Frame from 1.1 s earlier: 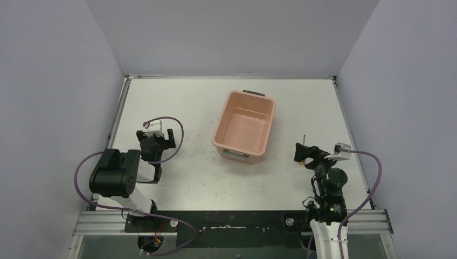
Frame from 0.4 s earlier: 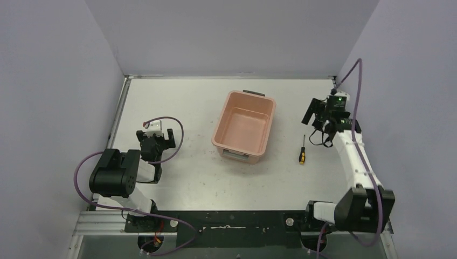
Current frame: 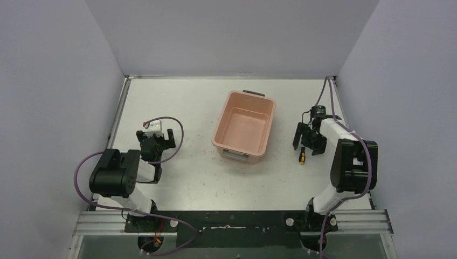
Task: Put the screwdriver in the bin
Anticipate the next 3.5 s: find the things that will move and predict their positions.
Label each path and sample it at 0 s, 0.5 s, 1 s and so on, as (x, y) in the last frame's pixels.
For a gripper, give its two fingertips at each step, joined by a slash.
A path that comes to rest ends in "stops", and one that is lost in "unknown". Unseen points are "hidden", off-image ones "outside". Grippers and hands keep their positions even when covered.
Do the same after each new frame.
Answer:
yellow and black screwdriver: (303, 150) (307, 146) (299, 94) (245, 133) (243, 137) stops
right gripper: (295, 148)/(313, 154) (303, 150)/(309, 151) (293, 104)/(299, 105) (243, 140)/(249, 140) (236, 134)/(248, 135) (245, 118)/(264, 121) (295, 119)/(309, 127) (288, 149)/(301, 157)

